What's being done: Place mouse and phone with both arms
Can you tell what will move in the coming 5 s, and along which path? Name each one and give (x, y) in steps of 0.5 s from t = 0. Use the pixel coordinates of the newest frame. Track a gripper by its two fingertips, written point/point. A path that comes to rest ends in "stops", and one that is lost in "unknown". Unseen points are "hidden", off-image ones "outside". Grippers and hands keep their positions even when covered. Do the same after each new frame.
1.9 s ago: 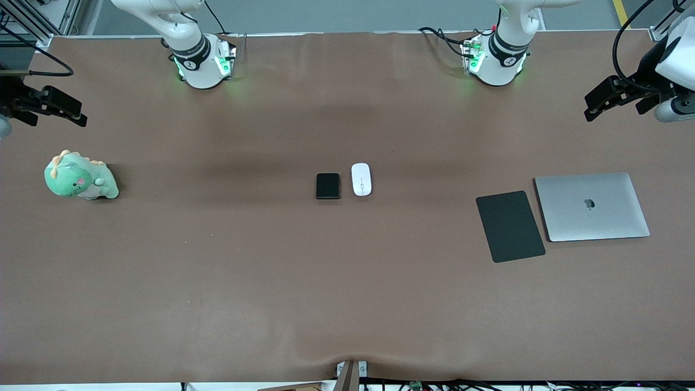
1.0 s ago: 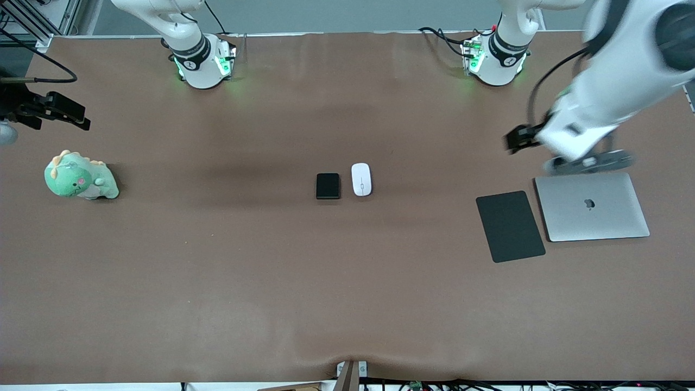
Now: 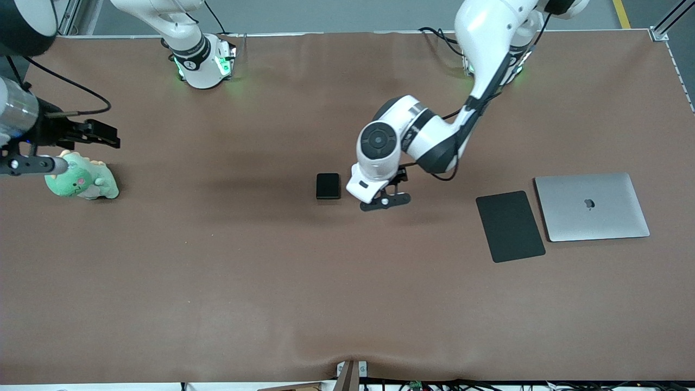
white computer mouse: hidden hidden hidden hidden hidden hidden hidden (502, 210) (515, 213) (523, 216) (520, 219)
robot's left gripper: (364, 189)/(394, 183) (350, 183)/(378, 177) (350, 182)/(377, 177) (350, 182)/(376, 177) (352, 181)/(369, 178) (359, 186)/(377, 182) (427, 210)/(447, 207) (485, 213)/(505, 211) (507, 217)/(526, 215) (514, 220)/(534, 219) (511, 222)/(530, 221)
robot's right gripper: (76, 146)/(118, 144) (104, 161)/(143, 157) (131, 171)/(169, 165) (176, 179)/(211, 176) (209, 182)/(243, 181) (237, 189)/(270, 189) (271, 189)/(301, 188) (294, 192)/(322, 191) (305, 190)/(332, 189) (314, 188)/(341, 187) (320, 185)/(346, 185)

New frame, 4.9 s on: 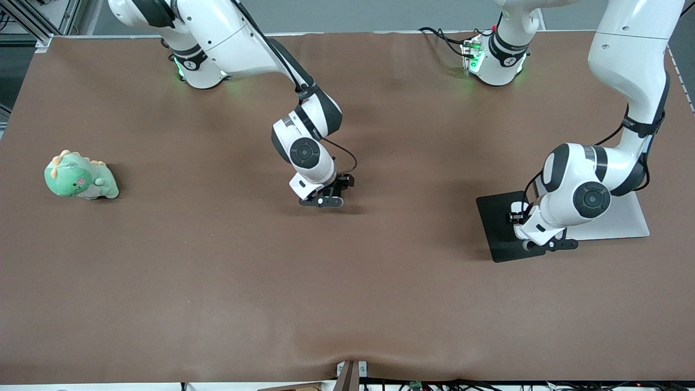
small black phone: (328, 186) (327, 186) (310, 195) (292, 204) (261, 207) (225, 209) (195, 207) (169, 203) (158, 197) stops
robot's left gripper: (512, 221)/(531, 220) (506, 225)/(525, 224) (501, 225)/(523, 224) (512, 235)/(544, 233) (585, 177)/(631, 171) (606, 133)/(657, 126) (591, 130)/(641, 126) (607, 127)/(656, 124) (606, 128)/(654, 125) (604, 130)/(652, 127) (601, 133)/(649, 130)
robot's right gripper: (320, 185)/(346, 185) (320, 184)/(342, 184) (312, 190)/(334, 194) (285, 201)/(307, 207) (247, 206)/(270, 211) (212, 209)/(234, 213) (186, 205)/(207, 208) (158, 203)/(179, 205) (147, 194)/(168, 196) (146, 192)/(168, 194) (140, 196)/(165, 198)

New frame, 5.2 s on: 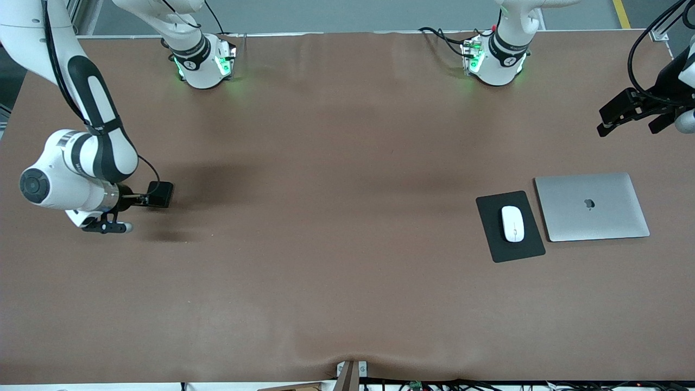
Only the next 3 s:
robot's right gripper: (135, 202)/(162, 203) (120, 222)/(151, 220) (93, 234)/(129, 230) (57, 222)/(99, 216) (26, 165)/(72, 158) (25, 120)/(71, 113) (30, 117)/(77, 111)

